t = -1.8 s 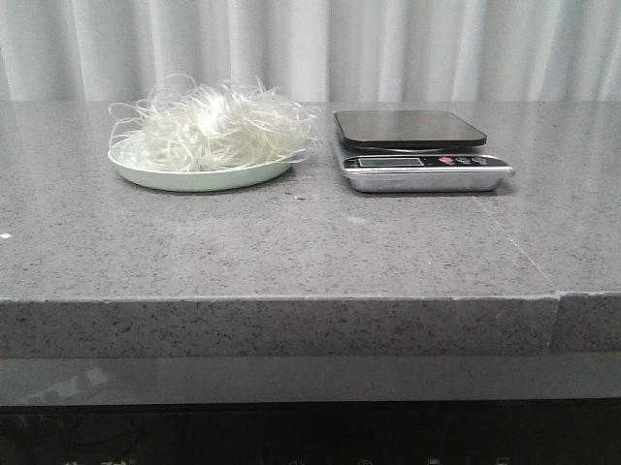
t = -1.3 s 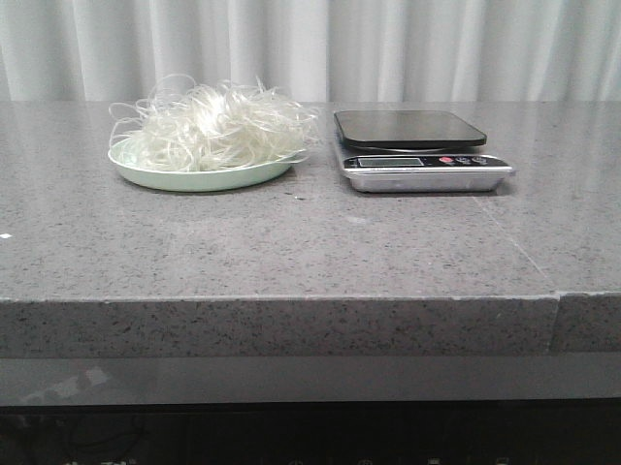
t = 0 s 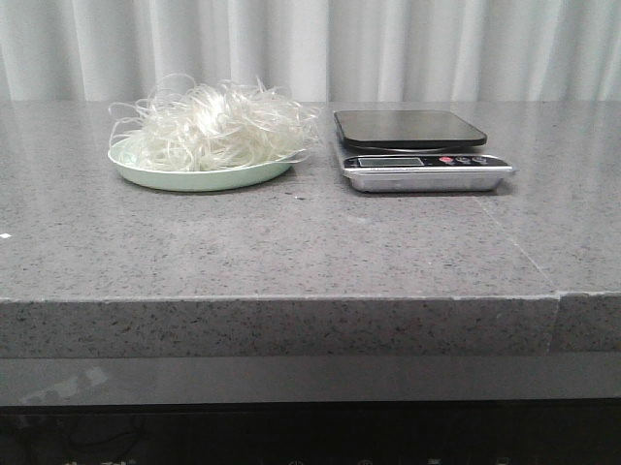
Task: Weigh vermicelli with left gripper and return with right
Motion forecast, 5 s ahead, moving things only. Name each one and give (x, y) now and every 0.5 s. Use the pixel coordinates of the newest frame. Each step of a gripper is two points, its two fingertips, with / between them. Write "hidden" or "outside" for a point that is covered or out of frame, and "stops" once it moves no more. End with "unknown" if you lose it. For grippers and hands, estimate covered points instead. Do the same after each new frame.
white vermicelli bundle: (217, 128) (217, 128) (217, 128) (217, 128) (217, 128) (217, 128) (217, 127) (217, 125) (263, 76) (361, 37) (408, 83)
left gripper: outside outside outside outside (14, 37)/(99, 42) (130, 76)/(204, 83) (172, 90)/(226, 94) (191, 96)/(223, 96) (202, 99)/(221, 97) outside (387, 42)/(418, 43)

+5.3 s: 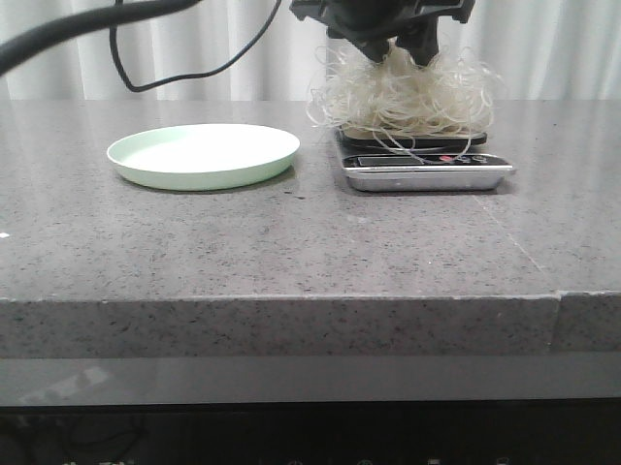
white vermicelli bundle: (407, 95) (404, 92) (404, 91) (404, 91) (404, 91) (404, 91) (404, 91) (404, 91) (406, 96) (406, 97) (332, 64)
right gripper: outside outside outside outside outside outside outside (389, 31)/(460, 35) (374, 72)/(427, 65) (385, 76)/(415, 67) outside

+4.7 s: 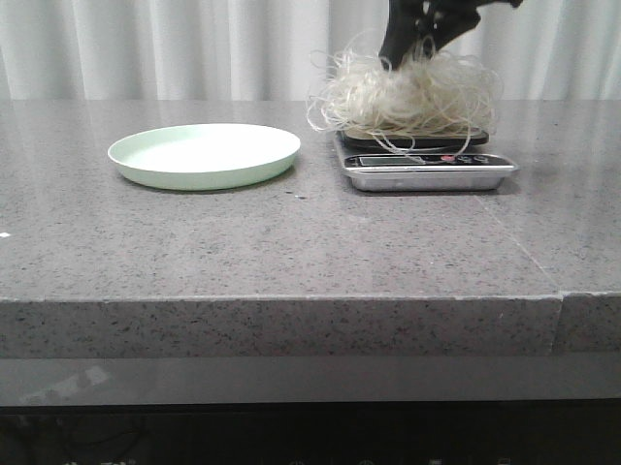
white vermicelli bundle: (408, 94) (296, 49) (217, 67) (209, 124) (207, 130) stops

